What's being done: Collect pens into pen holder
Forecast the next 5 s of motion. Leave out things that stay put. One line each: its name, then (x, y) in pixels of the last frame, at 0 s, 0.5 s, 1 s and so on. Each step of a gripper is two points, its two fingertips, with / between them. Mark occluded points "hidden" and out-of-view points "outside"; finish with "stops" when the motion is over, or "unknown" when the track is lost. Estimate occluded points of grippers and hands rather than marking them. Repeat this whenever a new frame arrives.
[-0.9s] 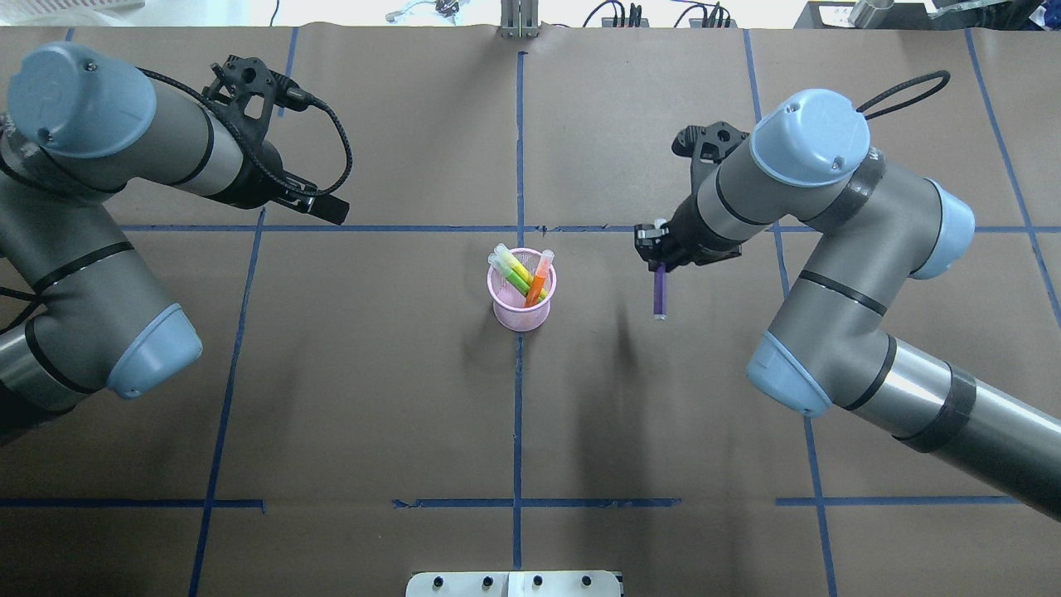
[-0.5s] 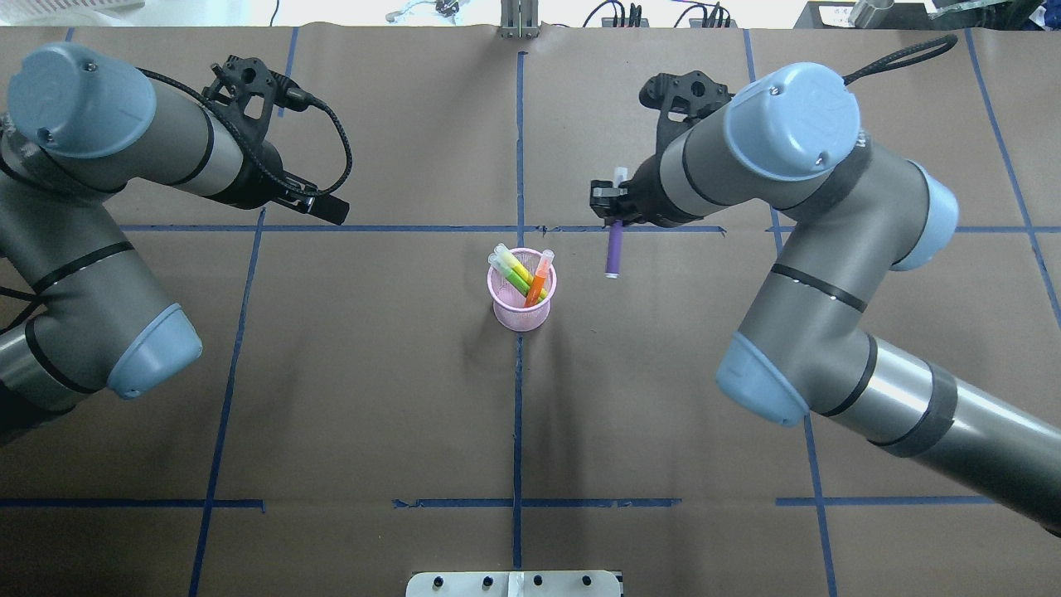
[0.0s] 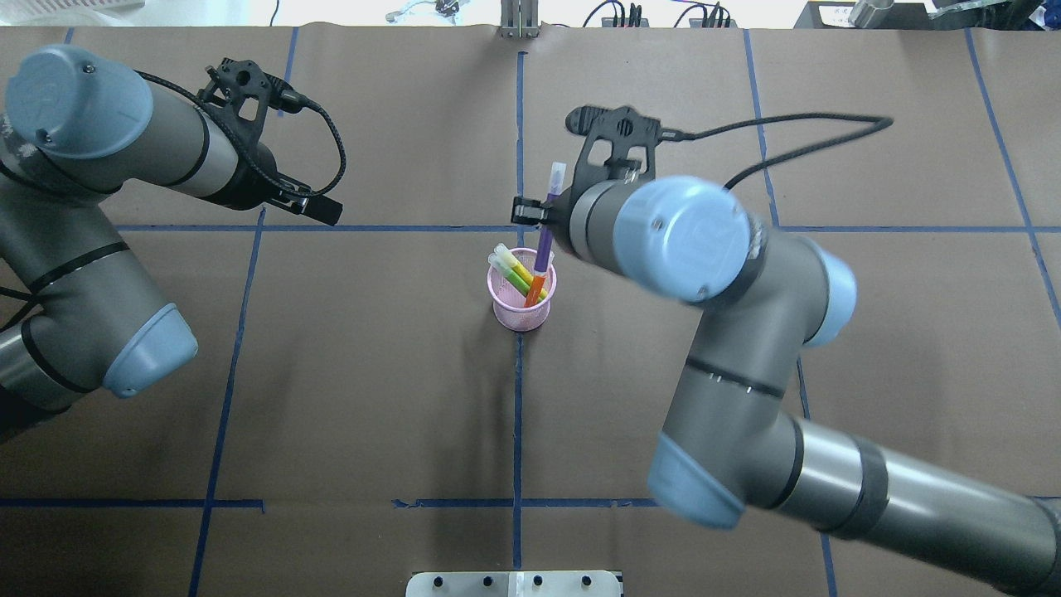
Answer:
purple highlighter pen: (549, 222) (529, 242) (532, 247) (534, 250) hidden (529, 285) stops
robot's left gripper: (279, 189)/(336, 215) (267, 188)/(325, 213) (267, 188)/(325, 213) (268, 188)/(325, 213) (266, 188)/(324, 213) (223, 184)/(283, 203) (123, 183)/(189, 195) outside/(36, 172) outside outside outside
robot's right gripper: (541, 215)/(554, 217) (518, 233)/(531, 235) (522, 234)/(535, 236) (524, 240)/(543, 242) (497, 234)/(566, 241) (552, 197)/(620, 204) (674, 166)/(742, 169) (828, 169)/(896, 161) (990, 180)/(1053, 169) outside outside

